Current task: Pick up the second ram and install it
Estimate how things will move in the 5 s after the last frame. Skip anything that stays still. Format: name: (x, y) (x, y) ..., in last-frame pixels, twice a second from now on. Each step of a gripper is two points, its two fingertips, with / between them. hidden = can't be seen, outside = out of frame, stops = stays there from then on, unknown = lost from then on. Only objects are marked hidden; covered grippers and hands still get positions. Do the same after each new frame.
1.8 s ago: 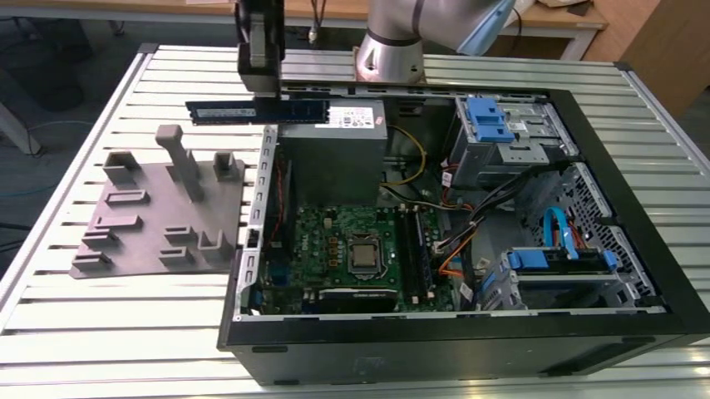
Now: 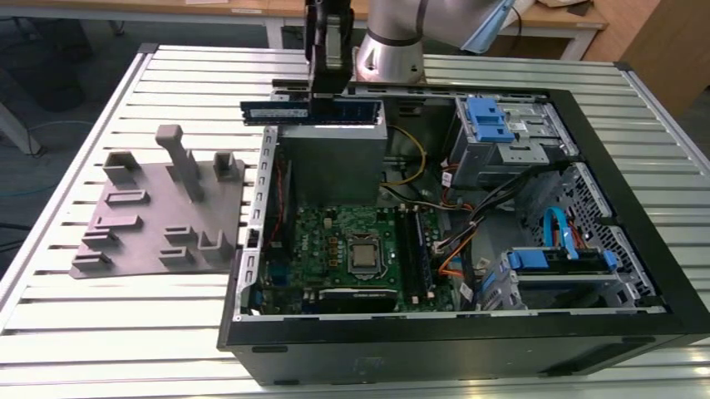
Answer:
blue RAM stick: (311, 113) (320, 118) (330, 123) (340, 128) (350, 133) (362, 140) (373, 146) (382, 152) (388, 157) (394, 162) (399, 167)
gripper: (320, 112)/(320, 112) (327, 112)/(327, 112) (331, 115)/(331, 116) (343, 124)/(343, 124) (356, 132)/(356, 132) (370, 139)/(371, 139) (382, 145)/(382, 145) (391, 150)/(391, 151) (396, 156)/(396, 156) (402, 161)/(402, 161) (406, 165)/(406, 165)

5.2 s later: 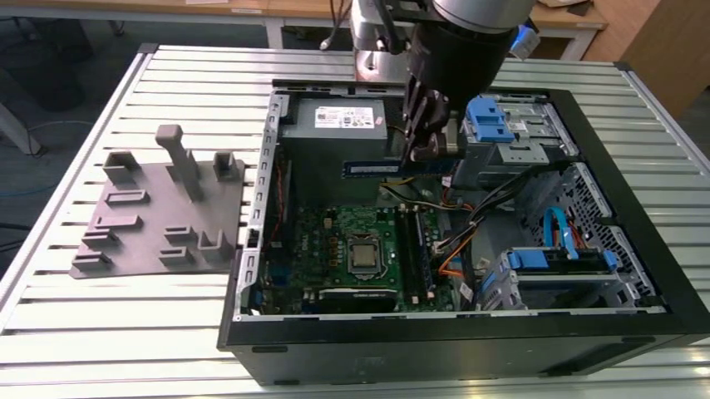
blue RAM stick: (401, 168) (404, 173) (408, 177) (412, 182) (413, 186) (414, 190) (414, 194) (414, 198) (413, 201) (413, 204) (412, 207)
gripper: (408, 167)/(408, 167) (413, 171)/(413, 171) (417, 175)/(417, 176) (420, 179)/(420, 180) (422, 184)/(422, 184) (423, 188)/(423, 188) (422, 193)/(422, 193) (421, 197)/(421, 198) (420, 201)/(420, 201) (419, 204)/(419, 204) (418, 206)/(418, 207)

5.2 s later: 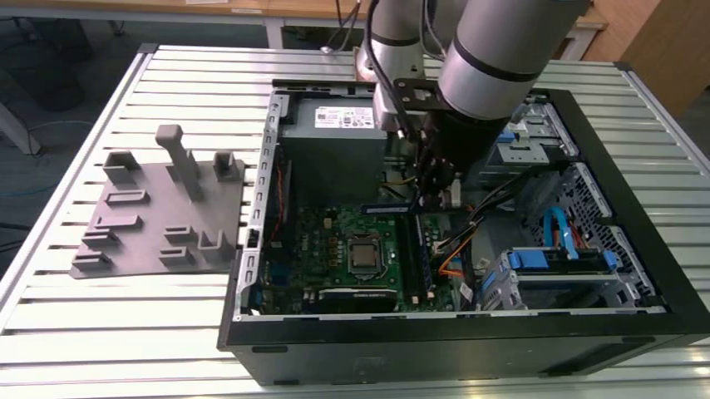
blue RAM stick: (412, 208) (402, 215) (397, 221) stops
gripper: (417, 207)/(417, 208) (408, 213)/(408, 214) (405, 222)/(405, 223) stops

